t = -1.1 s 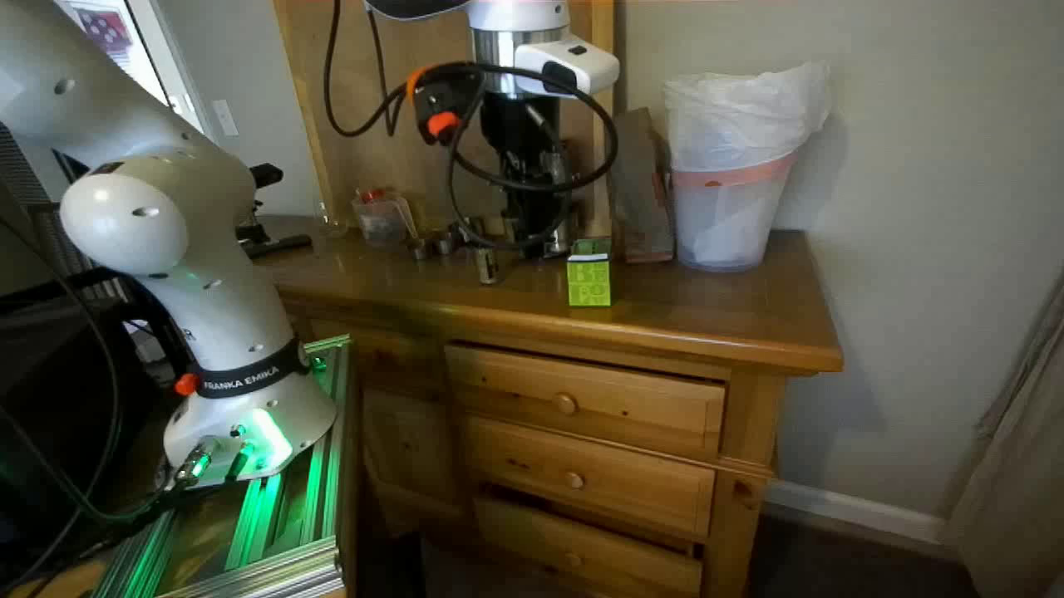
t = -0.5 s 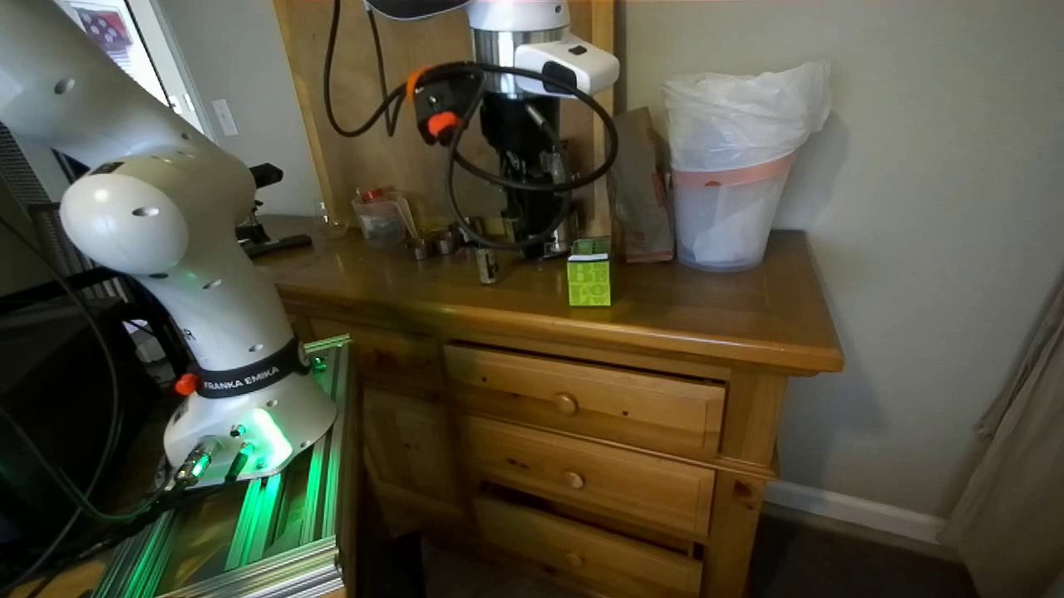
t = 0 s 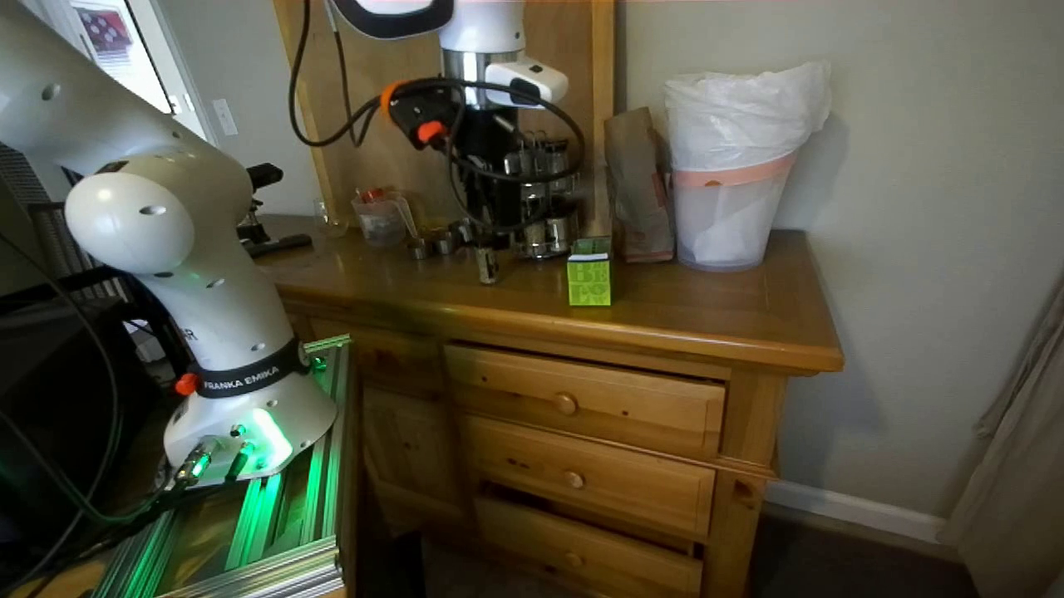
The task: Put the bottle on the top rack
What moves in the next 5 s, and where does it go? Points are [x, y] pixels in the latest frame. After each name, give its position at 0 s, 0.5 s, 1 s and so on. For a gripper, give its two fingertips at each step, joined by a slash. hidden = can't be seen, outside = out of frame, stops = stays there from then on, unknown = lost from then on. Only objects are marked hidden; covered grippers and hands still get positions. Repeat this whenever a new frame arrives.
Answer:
small spice bottle: [487, 261] [487, 261] [487, 261] [487, 261] [487, 261] [487, 261] [487, 261] [486, 251] [483, 199] [490, 146] [509, 141]
gripper: [502, 248]/[478, 220] [475, 193]/[443, 186] [462, 195]/[434, 200] [466, 203]/[438, 207] [488, 220]/[456, 220] [495, 242]/[462, 239] [498, 252]/[470, 248] [496, 253]/[479, 250] [495, 174]/[477, 176] [497, 137]/[479, 139] [519, 129]/[502, 131]

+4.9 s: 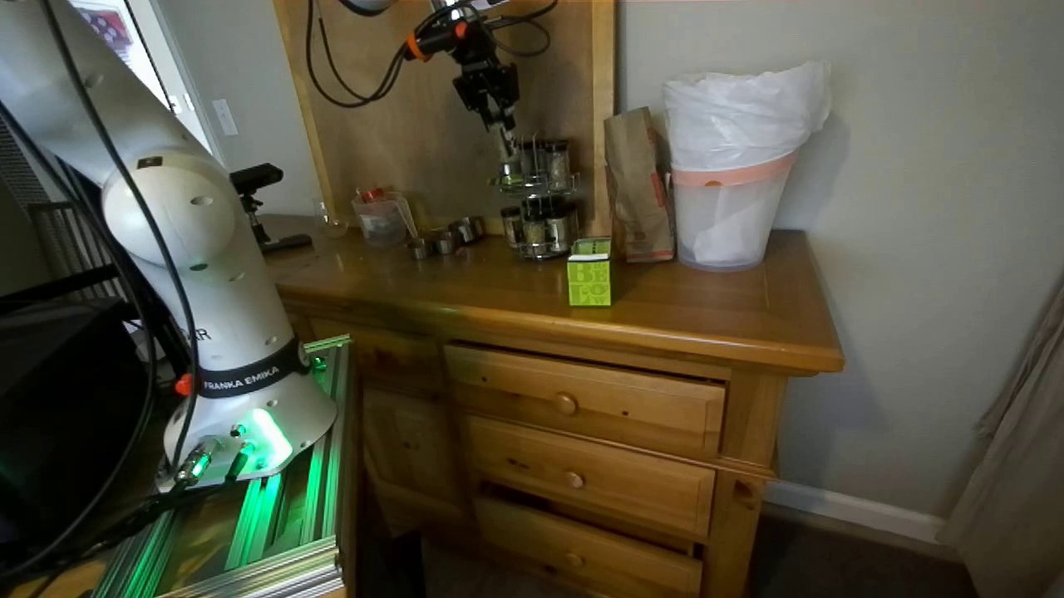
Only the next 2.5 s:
small spice bottle: [502, 140] [528, 146] [535, 156] stops
gripper: [511, 128]/[494, 130] [538, 136]/[522, 137] [546, 148]/[531, 148] [546, 162]/[530, 161] [548, 158]/[524, 157] [539, 123]/[510, 124]

